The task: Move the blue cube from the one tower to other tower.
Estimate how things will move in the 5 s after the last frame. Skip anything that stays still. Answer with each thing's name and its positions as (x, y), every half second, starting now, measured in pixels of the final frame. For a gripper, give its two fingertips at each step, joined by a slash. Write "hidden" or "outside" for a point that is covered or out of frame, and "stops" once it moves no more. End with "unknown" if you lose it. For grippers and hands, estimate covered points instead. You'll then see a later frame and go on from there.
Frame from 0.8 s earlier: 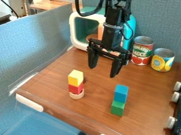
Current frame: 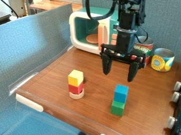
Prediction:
blue cube: (121, 94) (121, 94) (121, 94) (120, 94) (119, 93) (104, 74) (93, 63) (86, 63) (79, 63) (77, 64) (75, 66)
black robot gripper: (106, 74)/(130, 81) (109, 81)/(133, 88) (112, 87)/(135, 94) (110, 94)/(129, 99) (109, 95)/(125, 99) (94, 75)/(108, 80) (81, 63)/(95, 69) (75, 63)/(88, 69) (68, 63)/(81, 68) (66, 64)/(79, 70) (65, 66)/(77, 72)

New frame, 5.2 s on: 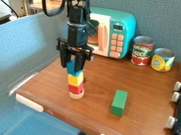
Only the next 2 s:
black robot gripper: (64, 67)/(76, 72) (64, 70)/(77, 75) (63, 68)/(82, 74) (64, 58)/(84, 65) (70, 44)/(91, 53)

